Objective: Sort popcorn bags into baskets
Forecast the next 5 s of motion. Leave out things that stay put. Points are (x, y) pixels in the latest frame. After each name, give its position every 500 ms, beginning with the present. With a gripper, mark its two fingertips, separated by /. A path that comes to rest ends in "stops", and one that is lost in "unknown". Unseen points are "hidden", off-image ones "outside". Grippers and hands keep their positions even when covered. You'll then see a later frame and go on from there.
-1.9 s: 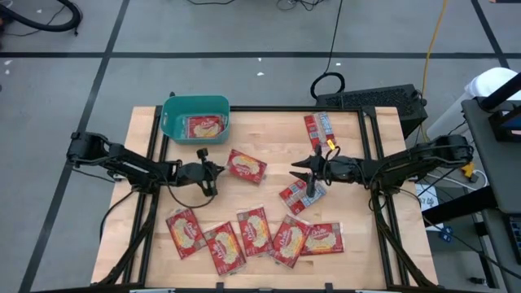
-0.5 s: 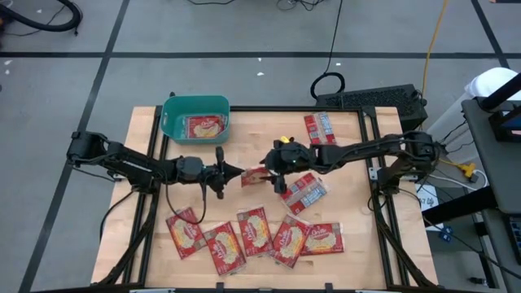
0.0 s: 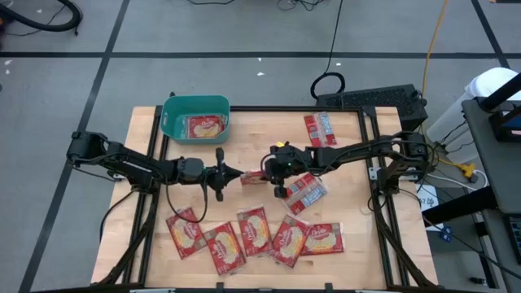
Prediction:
red popcorn bag: (259, 177) (261, 178) (258, 173) (256, 168) (254, 164) (260, 159) (261, 156) (252, 143) (222, 114) (204, 113) (204, 120)
robot's left gripper: (244, 174)/(244, 174) (240, 156)/(243, 166) (241, 165)/(243, 174) (241, 165)/(244, 176) (244, 167)/(246, 177) (242, 158)/(244, 168) (248, 158)/(249, 165) (242, 146)/(242, 147) (205, 114)/(205, 114) (192, 118)/(192, 118) (195, 126)/(196, 127)
robot's right gripper: (260, 179)/(260, 176) (265, 177)/(265, 176) (263, 172)/(263, 172) (263, 168)/(263, 168) (263, 165)/(263, 165) (276, 158)/(276, 157) (276, 157)/(276, 157) (272, 153)/(273, 149) (271, 160)/(273, 152) (271, 171)/(273, 163) (271, 171)/(273, 163)

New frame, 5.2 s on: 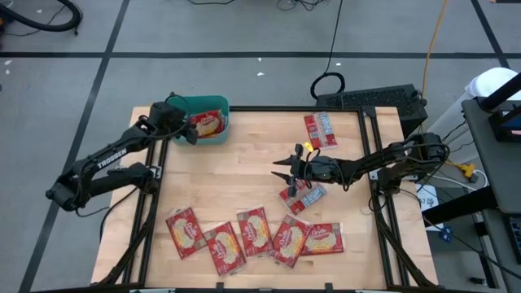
red popcorn bag: (303, 193) (303, 193) (303, 193) (303, 193) (303, 193) (303, 193) (303, 193) (291, 182) (291, 181) (289, 180) (285, 178)
robot's left gripper: (194, 126)/(196, 127) (186, 114)/(196, 119) (195, 111)/(203, 116) (225, 136)/(228, 143) (237, 157)/(239, 165) (247, 162)/(249, 170) (248, 162)/(250, 170) (248, 163)/(250, 171) (251, 164)/(254, 178) (251, 161)/(254, 173) (251, 160)/(254, 171)
robot's right gripper: (271, 171)/(273, 163) (271, 173)/(272, 166) (271, 175)/(273, 167) (282, 192)/(283, 185) (308, 199)/(309, 192) (322, 197)/(324, 189) (321, 198)/(323, 187) (310, 189)/(310, 188) (306, 190)/(306, 188) (309, 191)/(310, 182) (304, 178)/(304, 178)

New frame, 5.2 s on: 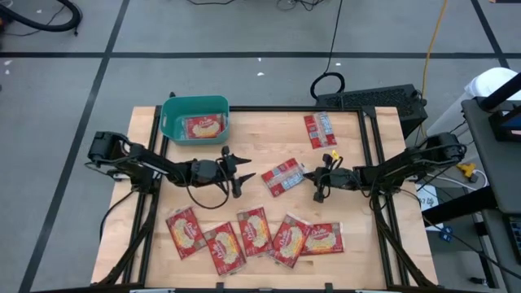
red popcorn bag: (283, 177) (283, 177) (283, 177) (283, 180) (282, 183) (281, 184) (280, 183) (277, 179) (278, 174) (279, 175) (276, 168)
robot's left gripper: (252, 161)/(256, 174) (269, 167)/(272, 176) (268, 172)/(268, 177) (269, 173)/(270, 177) (269, 174)/(269, 178) (268, 174)/(269, 178) (268, 173)/(269, 177) (262, 162)/(263, 166) (267, 168)/(269, 182) (274, 173)/(274, 182) (266, 167)/(266, 167)
robot's right gripper: (302, 175)/(302, 175) (307, 174)/(307, 170) (310, 177)/(309, 170) (300, 190)/(298, 184) (293, 193)/(292, 191) (302, 192)/(299, 184) (294, 194)/(291, 189) (290, 186)/(290, 186) (290, 179)/(290, 179) (289, 178)/(289, 178) (287, 162)/(287, 159)

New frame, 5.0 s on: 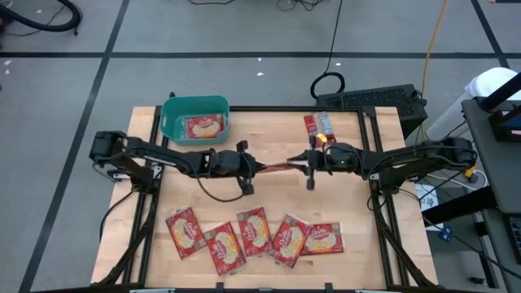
red popcorn bag: (276, 168) (260, 155) (251, 149) (251, 151) (252, 164) (258, 170) (261, 171) (253, 169) (246, 168) (242, 166) (241, 163)
robot's left gripper: (266, 167)/(266, 167) (250, 154)/(250, 154) (239, 151)/(239, 151) (238, 154)/(238, 154) (238, 155)/(238, 163) (236, 149)/(240, 162) (253, 157)/(256, 170) (260, 168)/(260, 170) (245, 168)/(245, 169) (230, 164)/(231, 165) (230, 164)/(230, 165)
robot's right gripper: (287, 162)/(287, 159) (289, 158)/(292, 150) (269, 162)/(270, 152) (251, 166)/(251, 156) (257, 172)/(257, 172) (281, 177)/(281, 176) (282, 177)/(282, 177) (281, 172)/(281, 171) (275, 173)/(275, 165) (268, 163)/(268, 154) (261, 163)/(262, 156)

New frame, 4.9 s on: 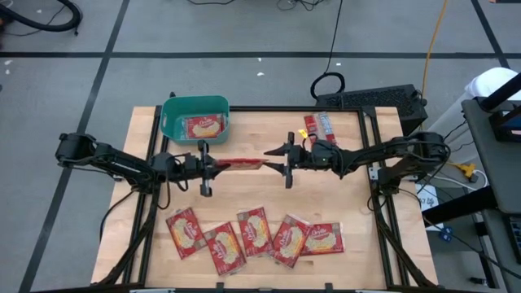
red popcorn bag: (241, 164) (241, 161) (241, 155) (240, 153) (220, 133) (204, 118) (204, 120) (203, 121) stops
robot's left gripper: (230, 164)/(230, 165) (229, 160)/(229, 162) (227, 144)/(230, 155) (229, 150)/(229, 151) (211, 130)/(211, 131) (188, 114)/(189, 115) (197, 115)/(198, 116) (193, 113)/(198, 115) (189, 103)/(199, 107) (208, 112)/(214, 119) (227, 141)/(229, 150)
robot's right gripper: (263, 162)/(264, 154) (254, 161)/(254, 160) (255, 154)/(255, 153) (255, 152)/(256, 152) (264, 146)/(265, 140) (273, 152)/(274, 147) (271, 156)/(272, 151) (270, 156)/(272, 150) (270, 155)/(271, 150) (281, 150)/(283, 145) (303, 150)/(305, 143)

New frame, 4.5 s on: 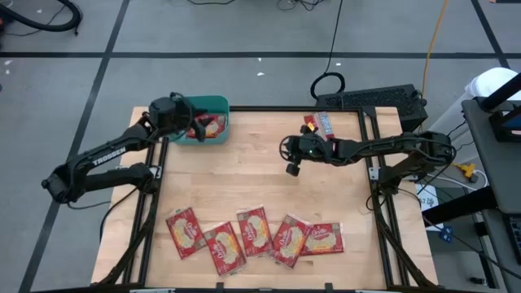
red popcorn bag: (320, 130) (320, 130) (320, 130) (320, 130) (320, 133) (307, 143) (295, 153) (289, 157) (288, 158) (278, 157) (267, 156)
robot's left gripper: (208, 112)/(214, 119) (227, 141)/(229, 150) (243, 158)/(243, 168) (248, 163)/(248, 173) (249, 163)/(249, 172) (252, 164)/(252, 173) (261, 162)/(263, 174) (281, 162)/(282, 175) (282, 166)/(282, 167) (275, 154)/(276, 154) (257, 157)/(257, 158)
robot's right gripper: (281, 150)/(283, 145) (303, 150)/(305, 143) (317, 144)/(319, 135) (317, 147)/(320, 135) (319, 149)/(320, 145) (301, 161)/(301, 161) (288, 168)/(288, 168) (284, 169)/(284, 169) (283, 167)/(283, 167) (292, 152)/(294, 146) (286, 156)/(288, 149)

